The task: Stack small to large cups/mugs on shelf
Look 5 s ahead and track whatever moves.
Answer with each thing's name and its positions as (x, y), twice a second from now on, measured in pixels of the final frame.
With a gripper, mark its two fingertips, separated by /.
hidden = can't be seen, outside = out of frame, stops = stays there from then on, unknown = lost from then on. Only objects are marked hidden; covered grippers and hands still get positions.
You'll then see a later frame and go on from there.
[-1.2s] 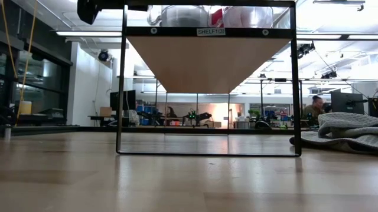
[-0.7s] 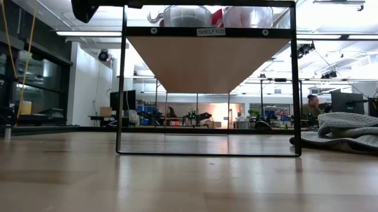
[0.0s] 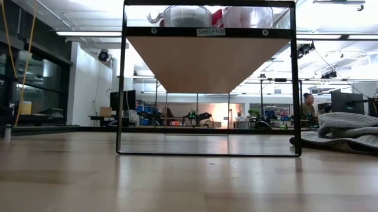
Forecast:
robot's left gripper: outside outside outside outside outside outside (107, 14)/(107, 14) (96, 24)/(96, 24) (94, 44)/(94, 44) stops
robot's right gripper: outside outside outside outside outside outside outside outside outside outside (301, 11)/(301, 11)

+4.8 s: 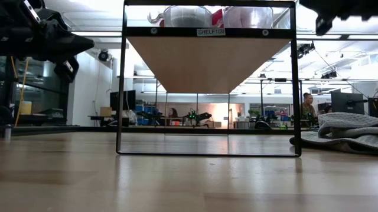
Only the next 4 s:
robot's right gripper: (298, 0)/(298, 0) (293, 32)/(293, 32) (288, 60)/(288, 60) stops

